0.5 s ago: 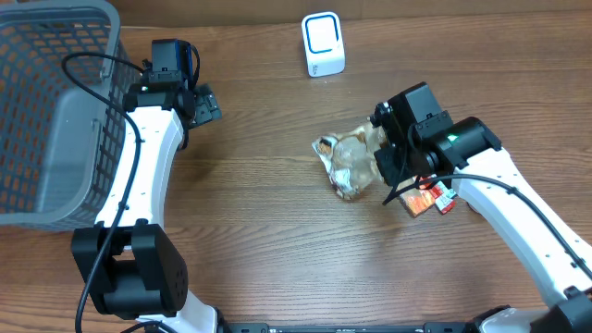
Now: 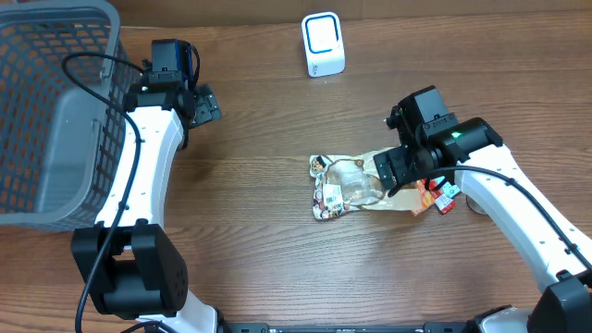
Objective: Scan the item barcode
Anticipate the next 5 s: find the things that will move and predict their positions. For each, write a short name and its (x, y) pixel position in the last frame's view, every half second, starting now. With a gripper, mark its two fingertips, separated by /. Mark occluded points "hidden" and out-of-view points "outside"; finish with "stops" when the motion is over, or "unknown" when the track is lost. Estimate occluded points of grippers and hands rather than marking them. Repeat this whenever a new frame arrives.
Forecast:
robot's left gripper: (160, 125)/(202, 108) (160, 125)/(202, 108) (160, 125)/(202, 108) (160, 125)/(202, 108) (160, 125)/(202, 108) (160, 125)/(202, 108) (160, 125)/(202, 108) (160, 125)/(202, 108) (160, 125)/(202, 108) (160, 125)/(202, 108) (144, 113)/(190, 92)
robot's right gripper: (383, 173)/(427, 157) (386, 162)/(432, 152) (386, 161)/(432, 152) (391, 155)/(439, 146) (470, 136)/(536, 136) (533, 174)/outside (494, 179)/(554, 172) (461, 180)/(506, 179) (453, 186)/(496, 187) stops

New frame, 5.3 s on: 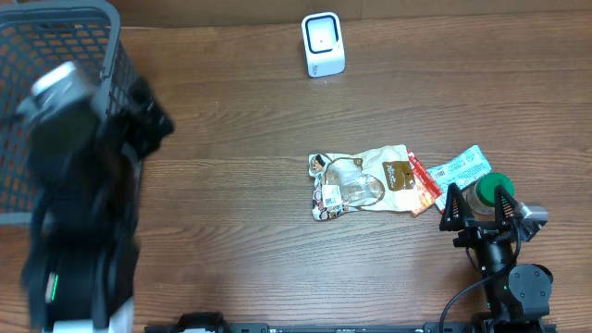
robot's left gripper: (82, 118)/(139, 84) (47, 186)/(109, 149) (109, 225)/(160, 200) (108, 195)/(164, 194) (162, 184)/(208, 181) (180, 199)/(226, 193) stops

